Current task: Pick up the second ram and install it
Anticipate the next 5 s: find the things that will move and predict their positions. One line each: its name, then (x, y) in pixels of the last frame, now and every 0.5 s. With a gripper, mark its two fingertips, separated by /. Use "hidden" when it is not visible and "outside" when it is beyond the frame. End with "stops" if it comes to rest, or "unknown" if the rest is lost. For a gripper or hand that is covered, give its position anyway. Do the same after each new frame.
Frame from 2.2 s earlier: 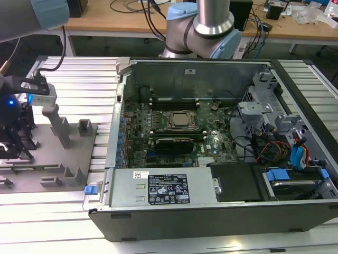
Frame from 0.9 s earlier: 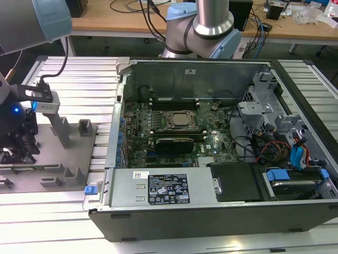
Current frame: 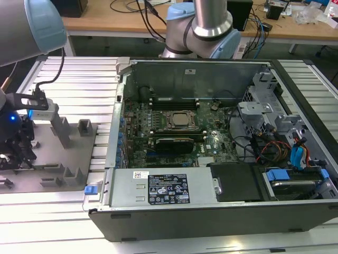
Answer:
gripper: (32, 158)/(28, 166) (32, 161)/(29, 169) (35, 164)/(32, 171) (35, 164)/(32, 172) (35, 165)/(33, 170) (34, 167)/(34, 168) (34, 167)/(34, 168) (34, 167)/(34, 169) (33, 166)/(33, 167) (32, 165)/(32, 166) (31, 164)/(31, 165)

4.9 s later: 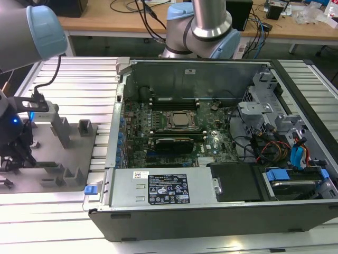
green RAM stick: (26, 165) (24, 163) (23, 161) (22, 160) (20, 158) (19, 156) (17, 155) (16, 153) (15, 152) (13, 150) (12, 148)
gripper: (32, 164)/(31, 165) (30, 162)/(30, 164) (29, 161)/(28, 162) (27, 159)/(27, 160) (26, 157)/(25, 158) (24, 155)/(24, 157) (23, 154)/(23, 155) (21, 152)/(21, 153) (20, 150)/(19, 151) (19, 148)/(18, 150) (18, 147)/(17, 148)

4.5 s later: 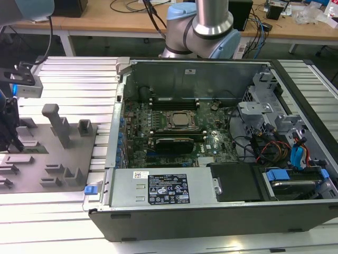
green RAM stick: (13, 150) (12, 148) (11, 146) (10, 144) (8, 142) (8, 140) (5, 135) (2, 129) (1, 122) (0, 115) (0, 109)
gripper: (19, 148)/(18, 150) (18, 147)/(17, 148) (16, 145)/(15, 146) (15, 143)/(14, 145) (14, 141)/(13, 142) (13, 138)/(12, 140) (12, 135)/(11, 136) (8, 127)/(8, 128) (5, 121)/(4, 122) outside outside

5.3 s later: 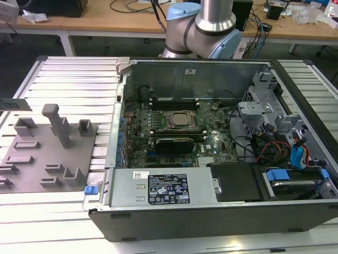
green RAM stick: (0, 105) (0, 101) (3, 99) (10, 99) (17, 99) (24, 98) (36, 98) (49, 98) (63, 98) (78, 97) (93, 96)
gripper: outside outside outside (2, 96)/(1, 98) (18, 96)/(18, 98) (35, 96)/(34, 98) (47, 96)/(46, 98) (59, 96)/(59, 98) (70, 96)/(70, 97) (84, 96)/(84, 97) (99, 95)/(99, 96)

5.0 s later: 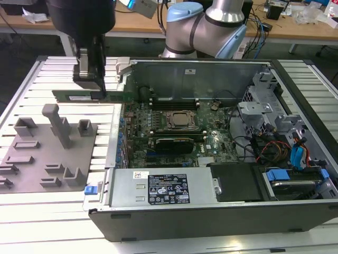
green RAM stick: (93, 96) (109, 95) (126, 94) (142, 92) (159, 90) (172, 88) (186, 86) (196, 85) (203, 84) (203, 87) (202, 91)
gripper: (99, 95)/(99, 96) (115, 94)/(115, 95) (132, 93)/(132, 94) (146, 91)/(146, 92) (162, 89)/(163, 90) (179, 86)/(179, 87) (194, 84)/(194, 85) (204, 83)/(204, 84) (209, 82)/(210, 83) (207, 84)/(208, 85) (206, 88)/(206, 89)

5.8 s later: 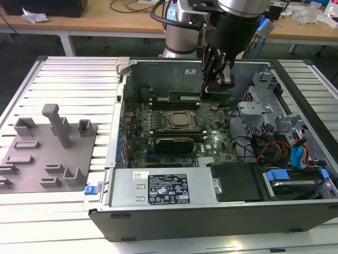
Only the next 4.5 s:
gripper: (204, 96)/(204, 97) (203, 98)/(204, 99) (203, 100)/(203, 101) (203, 100)/(203, 102) (203, 100)/(203, 102) (203, 100)/(203, 101) (201, 97)/(202, 98) (201, 98)/(201, 99) (201, 100)/(201, 101) (200, 102)/(200, 103)

